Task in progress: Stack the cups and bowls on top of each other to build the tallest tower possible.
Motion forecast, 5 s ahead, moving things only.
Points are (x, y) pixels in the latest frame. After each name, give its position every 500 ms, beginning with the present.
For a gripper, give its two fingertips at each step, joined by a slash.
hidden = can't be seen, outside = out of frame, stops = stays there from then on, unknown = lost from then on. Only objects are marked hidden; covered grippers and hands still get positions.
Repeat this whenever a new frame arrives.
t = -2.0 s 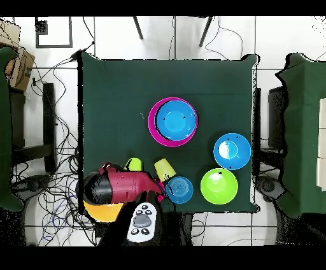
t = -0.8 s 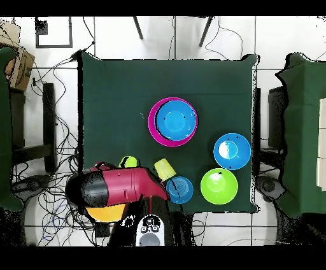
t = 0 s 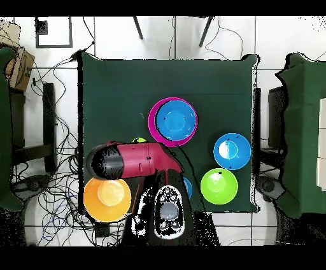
lime green cup: (139, 148) (141, 143) (141, 144) (144, 142) (148, 134) (156, 126) (167, 124) (172, 126) (173, 127) stops
gripper: (131, 149)/(131, 149) (134, 137)/(134, 137) (133, 138)/(133, 138) (137, 137)/(137, 137) (140, 128)/(140, 128) (147, 120)/(147, 120) (159, 120)/(159, 120) (163, 124)/(163, 124) (165, 125)/(165, 125) (164, 126)/(164, 126) (166, 127)/(166, 127)

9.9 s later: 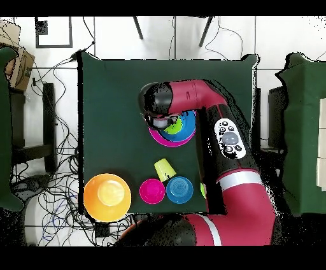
lime green cup: (172, 124) (173, 122) (175, 120) (175, 119) (175, 122) (176, 129) (178, 134) (178, 136) (177, 139) stops
blue bowl: (176, 121) (176, 121) (177, 121) (177, 121) (177, 121) (177, 122) (177, 123) (176, 125) (176, 129) (178, 134) (179, 136)
gripper: (165, 121)/(165, 121) (165, 120)/(165, 120) (166, 117)/(166, 117) (167, 116)/(167, 116) (167, 119)/(167, 119) (168, 128)/(168, 128) (171, 131)/(171, 131) (171, 135)/(171, 135) (169, 139)/(169, 139) stops

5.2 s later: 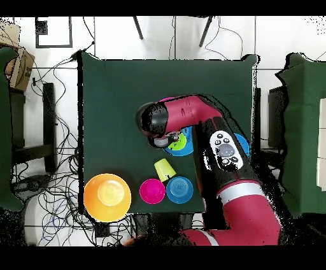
lime green cup: (176, 141) (177, 139) (175, 138) (170, 137) (167, 134) (168, 129) (173, 129) (182, 130) stops
blue bowl: (179, 136) (179, 136) (178, 136) (175, 136) (173, 133) (175, 127) (179, 127) (182, 127) stops
gripper: (169, 140)/(169, 140) (170, 138)/(170, 138) (168, 137)/(168, 137) (163, 136)/(163, 136) (160, 130)/(160, 130) (162, 127)/(162, 127) (167, 127)/(167, 127) (174, 130)/(174, 130) stops

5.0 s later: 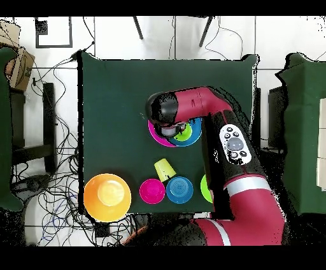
lime green cup: (182, 131) (182, 132) (182, 134) (182, 136) (177, 141) (178, 140) (181, 140) (181, 140) (181, 140) (182, 140) (184, 140)
blue bowl: (182, 126) (182, 128) (181, 130) (179, 131) (179, 136) (181, 134) (182, 133) stops
gripper: (175, 130)/(175, 130) (174, 131)/(174, 131) (172, 133)/(175, 133) (168, 135)/(178, 135) (168, 136)/(178, 135) (168, 135)/(178, 135) (170, 134)/(180, 133) (170, 134)/(180, 134) (170, 134)/(180, 134) (170, 134)/(180, 133) (173, 133)/(184, 133)

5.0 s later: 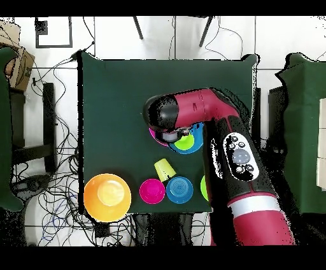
lime green cup: (184, 140) (182, 143) (176, 145) (173, 145) hidden hidden hidden hidden hidden hidden hidden
blue bowl: (184, 134) (183, 135) (176, 137) (171, 137) (173, 137) (178, 137) (181, 136) (175, 136) (171, 136) (174, 136) (177, 136)
gripper: (173, 133)/(183, 133) (177, 136)/(188, 136) (175, 134)/(186, 134) (153, 124)/(164, 123) (136, 112)/(146, 111) (131, 108)/(141, 107) (130, 111)/(140, 110) (130, 108)/(139, 107) (131, 103)/(141, 102) (132, 101)/(142, 101) (129, 100)/(138, 100)

